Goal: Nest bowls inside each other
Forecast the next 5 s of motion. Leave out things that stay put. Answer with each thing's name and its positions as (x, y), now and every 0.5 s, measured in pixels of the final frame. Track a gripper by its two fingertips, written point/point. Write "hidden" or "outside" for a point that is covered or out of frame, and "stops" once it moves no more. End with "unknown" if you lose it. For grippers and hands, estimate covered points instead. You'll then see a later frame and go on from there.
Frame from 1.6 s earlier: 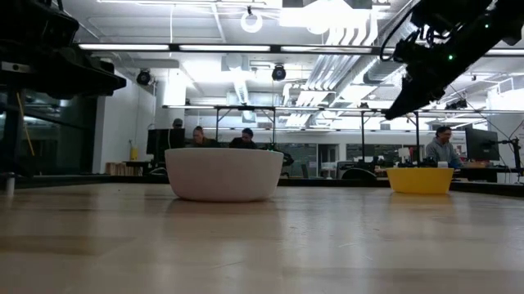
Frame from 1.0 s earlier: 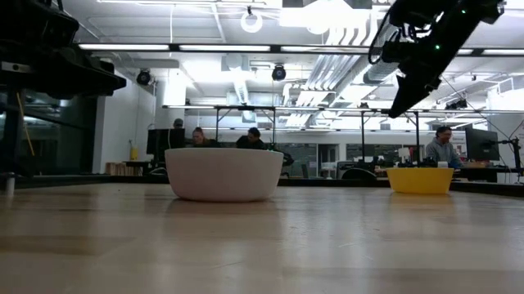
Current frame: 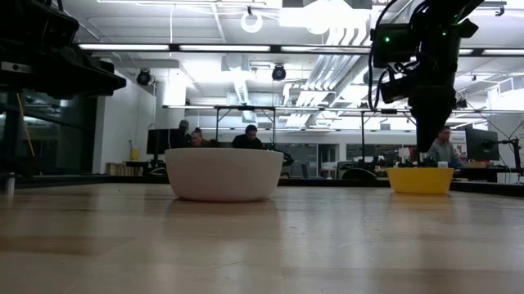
yellow bowl: (420, 180) (420, 180) (420, 180) (420, 180) (420, 180) (420, 180) (422, 180) (424, 180) (426, 180) (388, 156) (354, 148)
robot's right gripper: (423, 152)/(424, 152) (436, 153)/(434, 152) (427, 163)/(428, 161) (422, 168)/(423, 166) (427, 168)/(427, 166) (434, 168)/(434, 166) (434, 172)/(433, 170) (428, 171)/(428, 171) (428, 171)/(428, 171) (396, 144)/(396, 144) (373, 135)/(373, 135)

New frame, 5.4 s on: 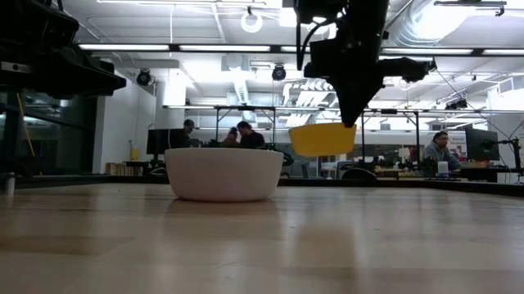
yellow bowl: (323, 140) (302, 129) (266, 117) (246, 111) (229, 127) (222, 136) (219, 143) (215, 151) (212, 158) (210, 156) (213, 162)
robot's right gripper: (348, 127)/(348, 127) (332, 119)/(332, 119) (293, 107)/(293, 107) (291, 100)/(291, 100) (271, 117)/(271, 117) (262, 126)/(262, 126) (259, 135)/(259, 135) (260, 148)/(259, 148) (253, 146)/(253, 146) (250, 145)/(250, 145) (253, 146)/(243, 142)

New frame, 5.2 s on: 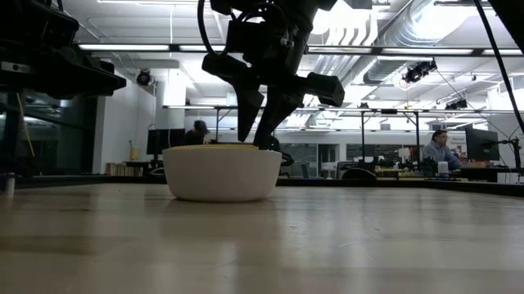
robot's right gripper: (254, 146)/(242, 142) (249, 134)/(238, 129) (282, 120)/(275, 118) (322, 103)/(317, 104) (385, 103)/(377, 104) (454, 101)/(441, 102) outside outside outside outside outside

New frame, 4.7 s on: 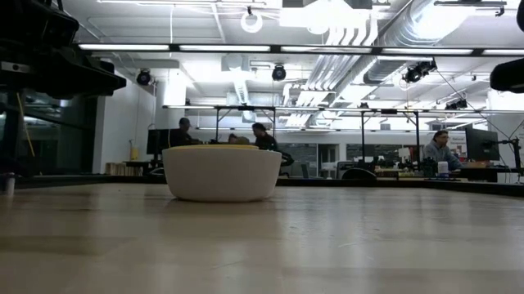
blue bowl: hidden hidden hidden hidden hidden hidden hidden hidden hidden (516, 174) (499, 173)
robot's right gripper: outside outside outside outside outside outside outside outside outside (468, 152)/(467, 152) (443, 154)/(443, 154)

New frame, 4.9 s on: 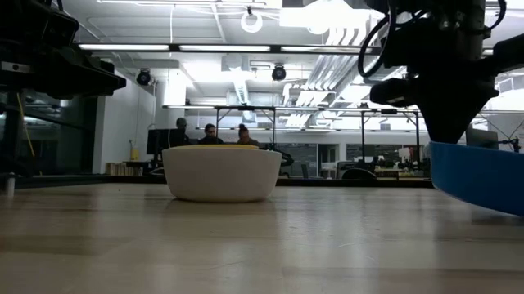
blue bowl: (499, 180) (496, 145) (449, 126) (376, 116) (289, 110) (255, 104) (243, 113) (231, 104) (216, 101) (211, 120) (214, 130)
robot's right gripper: (441, 154)/(441, 154) (440, 136)/(440, 136) (407, 120)/(407, 120) (330, 113)/(330, 113) (288, 110)/(288, 110) (260, 101)/(260, 101) (257, 109)/(257, 109) (243, 100)/(243, 100) (233, 110)/(233, 110) (233, 123)/(233, 123) (234, 132)/(234, 132)

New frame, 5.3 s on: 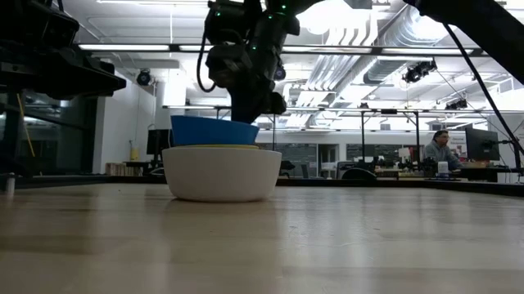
blue bowl: (215, 139) (215, 151) (215, 155) (215, 158) stops
robot's right gripper: (235, 134)/(235, 134) (235, 144)/(235, 144) (234, 143)/(234, 143) (233, 143)/(235, 144) (227, 141)/(230, 143) (226, 140)/(231, 144) (228, 129)/(233, 131) (236, 112)/(240, 115) (235, 79)/(239, 84) (260, 60)/(263, 67) (319, 63)/(320, 71)

